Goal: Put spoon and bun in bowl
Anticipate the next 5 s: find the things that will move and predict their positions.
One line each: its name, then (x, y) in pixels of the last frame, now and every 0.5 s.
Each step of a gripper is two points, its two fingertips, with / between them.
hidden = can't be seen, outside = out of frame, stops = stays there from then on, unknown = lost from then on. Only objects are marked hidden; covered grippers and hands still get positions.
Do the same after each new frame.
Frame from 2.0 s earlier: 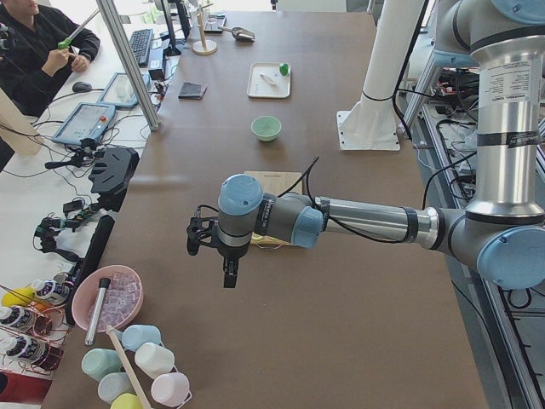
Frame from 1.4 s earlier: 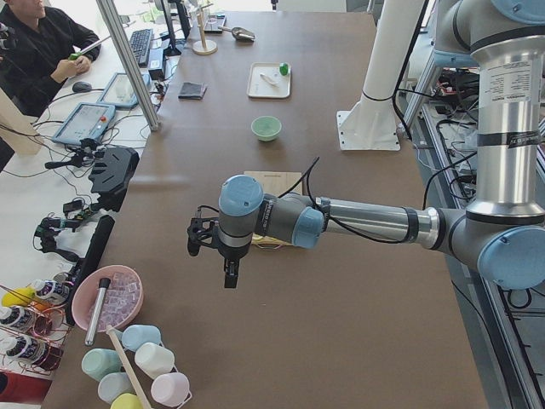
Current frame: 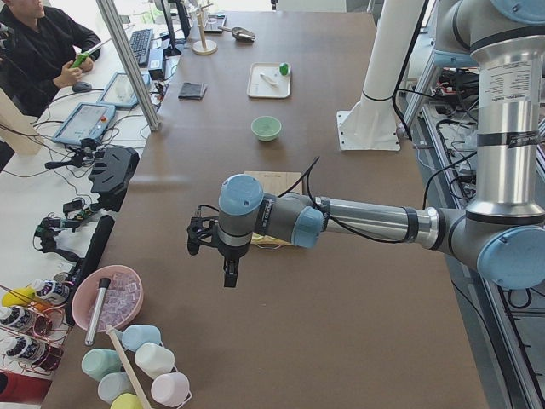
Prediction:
robot's left gripper: (229, 283)/(231, 252) (227, 276)/(230, 246) (220, 244)/(228, 216) (211, 219)/(219, 193) (210, 215)/(215, 191) (208, 218)/(211, 193) (207, 217)/(211, 192) (207, 216)/(210, 191) (206, 216)/(210, 191) (205, 214)/(209, 190) (204, 212)/(208, 187)
robot's right gripper: (275, 12)/(276, 5) (275, 12)/(277, 6) (270, 11)/(271, 5) (261, 28)/(264, 21) (258, 46)/(261, 39) (259, 68)/(264, 60) (259, 76)/(266, 68) (262, 78)/(268, 71) (264, 80)/(269, 74) stops

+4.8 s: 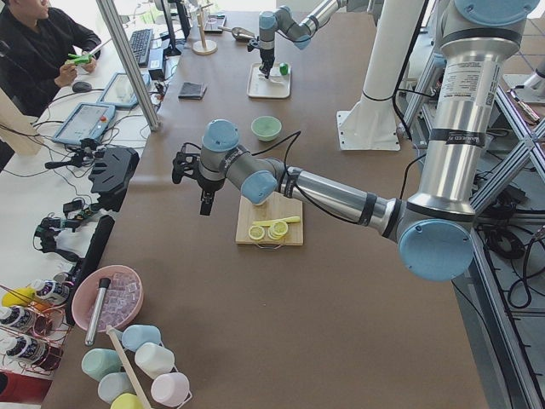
white spoon: (271, 78) (270, 78) (268, 78) (267, 78) (266, 80) (266, 86) (266, 91) (266, 97) hidden hidden hidden
white bun: (258, 198) (258, 198) (258, 198) (258, 198) (258, 197) (257, 187) (255, 177) (254, 166) stops
robot's left gripper: (204, 213)/(208, 188) (206, 211)/(210, 186) (222, 204)/(227, 182) (245, 200)/(250, 180) (255, 202)/(259, 184) (255, 207)/(259, 190) (258, 191)/(258, 187) (253, 170)/(254, 166) stops
robot's right gripper: (266, 79)/(267, 78) (263, 75)/(264, 74) (260, 76)/(261, 75) (260, 81)/(261, 81) (259, 83)/(260, 82) (259, 84)/(260, 83) (260, 88)/(261, 87) (259, 98)/(259, 98) (254, 107)/(254, 107) (253, 118)/(253, 117) (252, 121)/(252, 120)

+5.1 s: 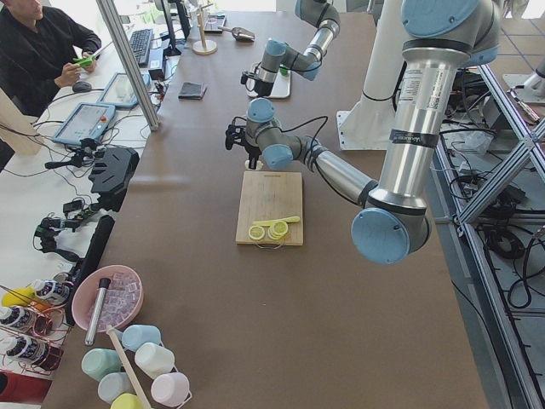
white bun: (253, 164) (251, 137) (258, 124) (264, 122) (268, 125) (268, 129) stops
robot's left gripper: (252, 165)/(252, 162) (249, 139)/(250, 136) (257, 122)/(257, 120) (265, 126)/(264, 123) (267, 126)/(267, 110) (263, 125)/(262, 107) (238, 141)/(239, 124) (207, 192)/(217, 173) (197, 243)/(210, 219) (215, 273)/(224, 245) (226, 283)/(232, 254)
robot's right gripper: (252, 121)/(252, 119) (242, 104)/(244, 98) (243, 77)/(243, 69) (245, 69)/(245, 61) (247, 67)/(247, 59) (248, 61)/(247, 53) (251, 49)/(249, 40) (255, 31)/(253, 23) (261, 20)/(260, 12) (263, 16)/(262, 8) (270, 14)/(270, 7)

